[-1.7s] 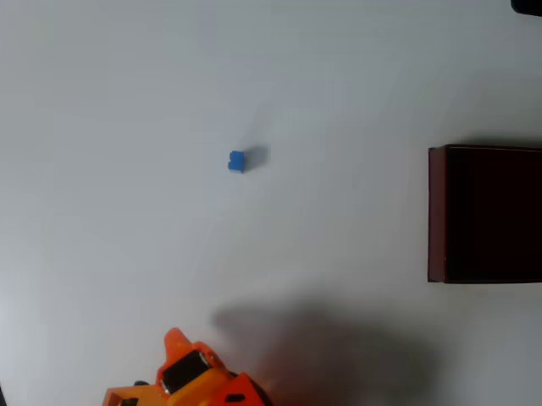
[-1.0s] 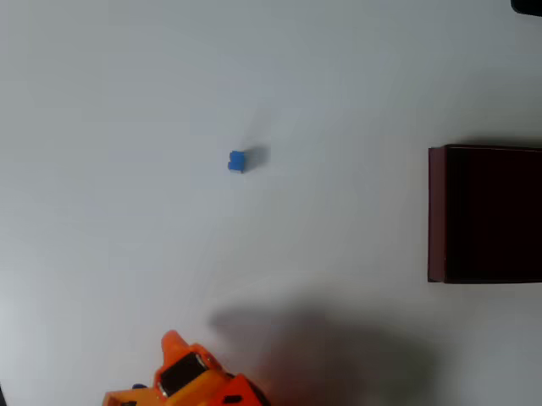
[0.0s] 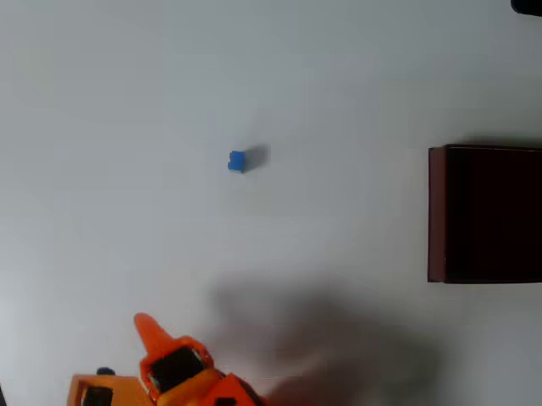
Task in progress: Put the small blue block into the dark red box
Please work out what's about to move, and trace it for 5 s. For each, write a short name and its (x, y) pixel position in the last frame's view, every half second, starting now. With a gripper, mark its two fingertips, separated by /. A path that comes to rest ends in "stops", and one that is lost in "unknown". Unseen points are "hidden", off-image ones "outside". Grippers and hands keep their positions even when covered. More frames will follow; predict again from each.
gripper: (137, 316)/(137, 316) (153, 294)/(180, 277) (190, 205)/(253, 192) (262, 160)/(320, 162) (229, 158)/(283, 157) (238, 153)/(295, 149) (188, 136)/(238, 126) (223, 141)/(274, 135) (217, 155)/(266, 149) (210, 147)/(257, 142) (212, 144)/(258, 139)

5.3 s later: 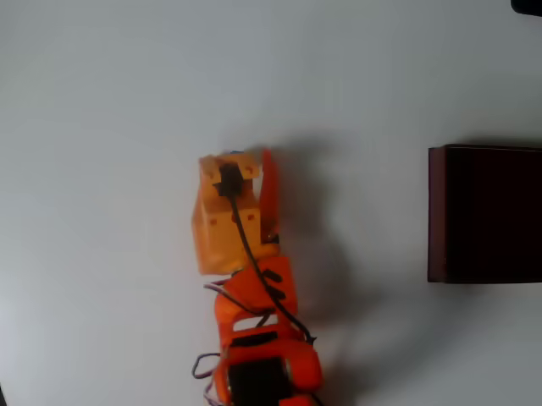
small blue block: (236, 162) (236, 162) (234, 162) (228, 162) (225, 160) (243, 129) hidden hidden hidden hidden hidden
gripper: (214, 151)/(259, 145) (218, 157)/(262, 152) (216, 155)/(255, 151) (217, 157)/(230, 155) (218, 156)/(224, 155) (248, 131)/(254, 130) (330, 186)/(337, 184) (445, 247)/(452, 247) (510, 258)/(517, 258) (522, 248)/(529, 248) (496, 234)/(529, 231)

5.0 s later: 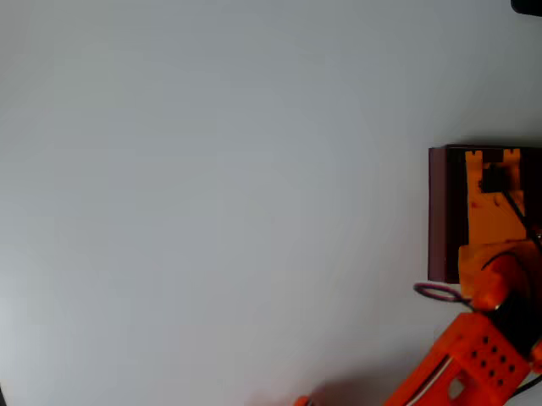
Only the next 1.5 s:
gripper: (496, 234)/(529, 231) (385, 270)/(387, 269) (237, 303)/(237, 303) (185, 334)/(185, 334)

